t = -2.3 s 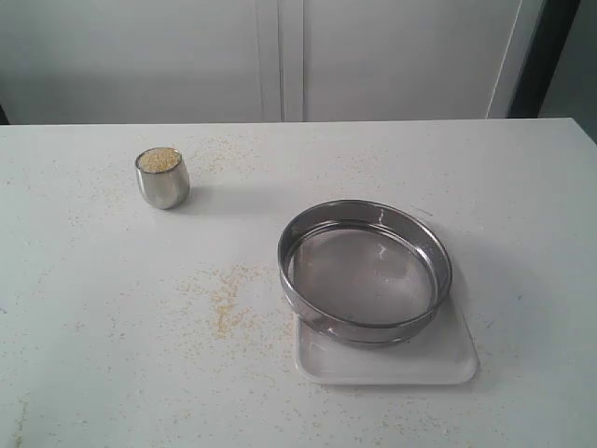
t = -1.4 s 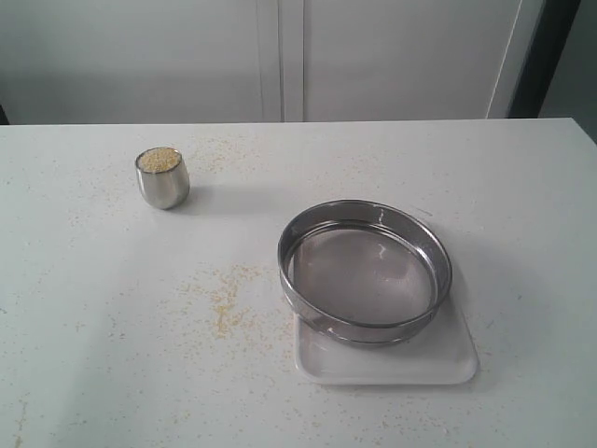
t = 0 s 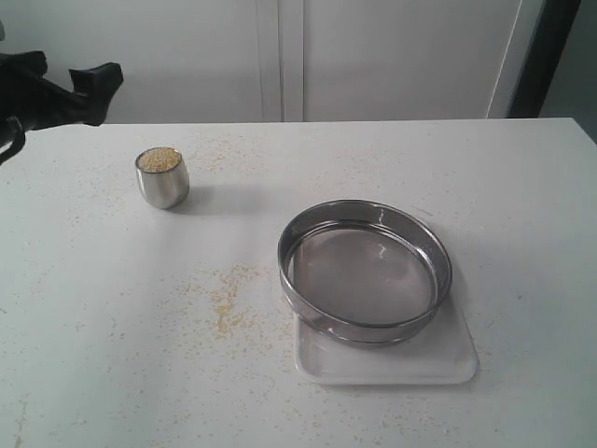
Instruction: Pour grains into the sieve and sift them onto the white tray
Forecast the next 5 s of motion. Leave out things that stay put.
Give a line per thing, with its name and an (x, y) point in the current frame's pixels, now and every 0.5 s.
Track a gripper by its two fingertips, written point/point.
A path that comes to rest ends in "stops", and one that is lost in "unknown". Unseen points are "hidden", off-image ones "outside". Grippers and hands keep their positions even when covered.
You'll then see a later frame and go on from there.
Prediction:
small steel cup: (163, 178) (163, 178) (163, 178) (163, 178) (163, 175) (161, 172) (162, 173) (166, 171) (166, 155) (166, 138) (219, 145)
robot's left gripper: (52, 62)/(124, 63) (101, 99)/(160, 100) (142, 127)/(195, 124) (143, 139)/(195, 134) (145, 154)/(197, 150) (149, 163)/(198, 160) (162, 163)/(204, 165) (168, 165)/(208, 168) (169, 153)/(210, 159) (174, 128)/(215, 136) (220, 123)/(263, 136)

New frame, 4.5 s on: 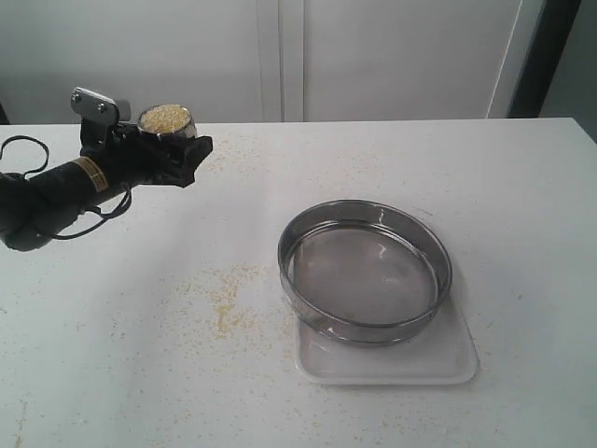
small steel cup: (166, 138) (219, 145) (272, 153) (316, 163) (326, 183) (331, 195) (332, 197) (334, 195) (337, 193) stops
robot's left gripper: (174, 128)/(215, 136) (220, 123)/(263, 136) (290, 150)/(336, 170) (319, 159)/(367, 190) (335, 167)/(380, 212) (332, 174)/(368, 229) (333, 173)/(363, 232) (339, 165)/(365, 225) (341, 165)/(360, 229) (341, 172)/(357, 235) (345, 166)/(354, 231)

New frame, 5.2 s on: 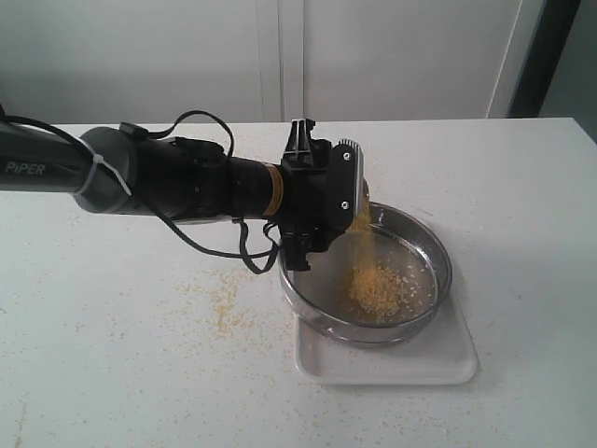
small steel cup: (338, 191) (342, 193) (343, 188) (343, 181) (343, 183) (342, 185) (343, 188) (346, 192) (350, 197) (355, 197) (365, 190)
robot's left gripper: (347, 166)/(353, 232) (354, 171)/(354, 237) (351, 172)/(349, 238) (354, 152)/(351, 218) (355, 154)/(347, 220) (358, 155)/(344, 219) (361, 156)/(342, 219) (374, 166)/(344, 225) (380, 175)/(340, 228) (383, 177)/(336, 223) (398, 168)/(346, 209)

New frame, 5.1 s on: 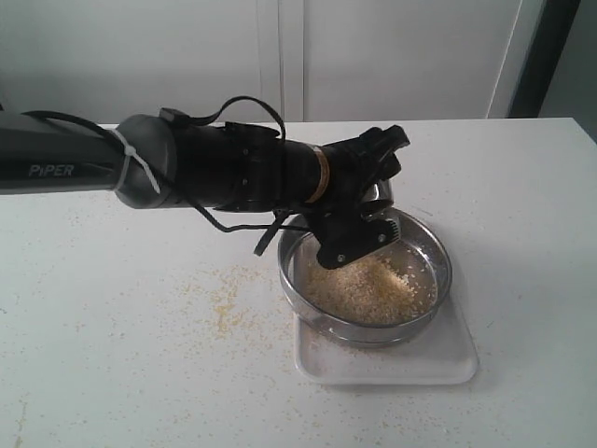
small steel cup: (367, 189) (370, 202) (381, 194) (353, 163) (296, 139) (225, 145) (166, 167) (106, 189) (128, 220) (150, 250) (167, 275)
robot's left gripper: (404, 158)/(353, 200) (408, 174)/(355, 213) (412, 165)/(367, 218) (357, 83)/(378, 170) (304, 79)/(351, 167) (202, 64)/(265, 128) (91, 145)/(162, 167) (98, 177)/(165, 185) (164, 221)/(219, 237) (169, 257)/(219, 272) (166, 261)/(217, 279)

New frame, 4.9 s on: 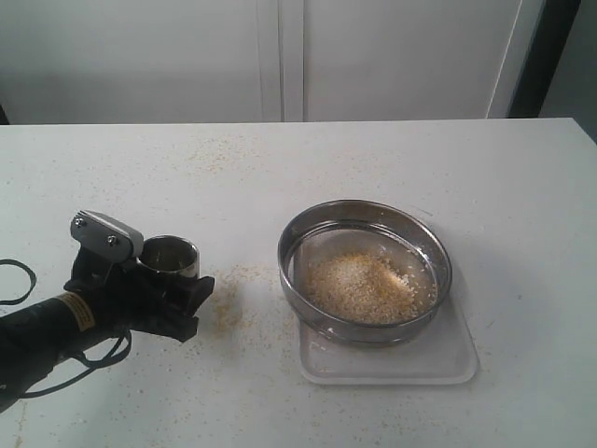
small steel cup: (168, 274) (162, 278) (159, 282) stops
robot's left gripper: (167, 261)/(218, 278) (158, 264)/(210, 280) (152, 267)/(213, 285) (152, 266)/(216, 287) (139, 250)/(207, 273) (135, 193)/(171, 206) (42, 233)/(46, 234) outside outside stops

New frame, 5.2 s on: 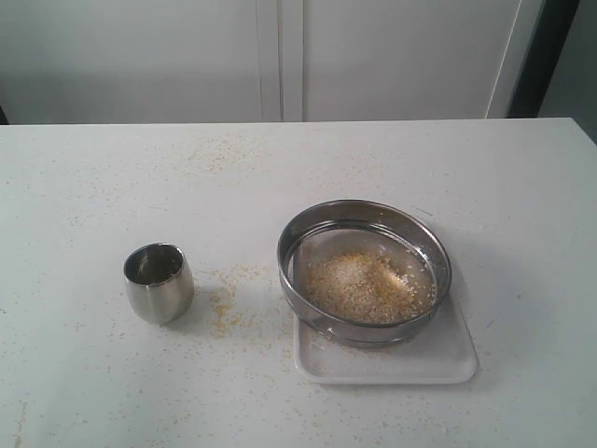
robot's right gripper: outside outside outside outside (560, 151)/(560, 151) (471, 189)/(471, 189) (429, 220)/(442, 216) (425, 226)/(476, 216) (419, 236)/(463, 228) (414, 251)/(449, 245) (407, 265)/(438, 258)

